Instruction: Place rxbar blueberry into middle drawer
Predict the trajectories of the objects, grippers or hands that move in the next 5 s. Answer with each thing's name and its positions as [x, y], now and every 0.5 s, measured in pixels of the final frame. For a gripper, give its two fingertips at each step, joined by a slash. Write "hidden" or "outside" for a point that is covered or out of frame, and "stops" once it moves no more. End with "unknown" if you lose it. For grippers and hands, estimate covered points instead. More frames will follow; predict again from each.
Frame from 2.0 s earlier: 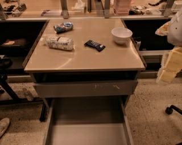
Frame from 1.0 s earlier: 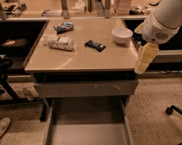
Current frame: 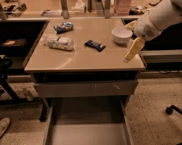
robot gripper: [125, 61]/[124, 27] [124, 61]/[125, 30] [120, 61]/[123, 33] [115, 59]/[119, 34] [110, 57]/[115, 34] [105, 56]/[109, 33] [102, 55]/[104, 32] [98, 53]/[101, 31] [95, 52]/[98, 31] [94, 52]/[97, 33] [93, 52]/[97, 34]

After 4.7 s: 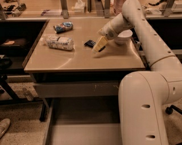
dark blue RXBAR snack bar: [95, 46] [95, 46] [95, 46] [95, 46] [95, 46] [95, 46] [95, 46] [95, 46] [96, 46] [100, 47] [108, 55]
robot gripper: [94, 52]/[97, 33] [93, 52]/[97, 34] [92, 53]/[97, 35] [92, 52]/[96, 37] [91, 50]/[95, 39] [91, 49]/[95, 40] [91, 48]/[94, 41] [91, 48]/[94, 41] [93, 48]/[95, 40] [96, 50]/[99, 41] [105, 58]/[107, 48]

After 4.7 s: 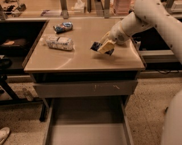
dark blue RXBAR snack bar: [102, 49] [112, 58] [115, 71] [115, 86] [116, 101] [113, 101] [110, 104] [108, 107] [107, 109] [105, 111] [104, 113]
robot gripper: [99, 52]/[101, 42] [108, 62]/[110, 51] [111, 75]/[113, 63] [112, 89]/[113, 78] [112, 104]/[114, 92] [109, 104]/[111, 93] [106, 106]/[109, 96] [104, 109]/[107, 101] [103, 111]/[106, 102] [101, 113]/[104, 104] [100, 115]/[103, 106]

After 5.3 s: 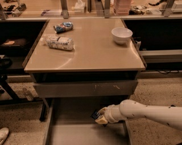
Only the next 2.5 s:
dark blue RXBAR snack bar: [100, 118] [96, 122] [94, 124] stops
robot gripper: [96, 121]/[99, 112] [92, 126]/[95, 116] [90, 128]/[94, 118] [90, 128]/[94, 117] [90, 128]/[94, 116] [90, 129]/[94, 116]

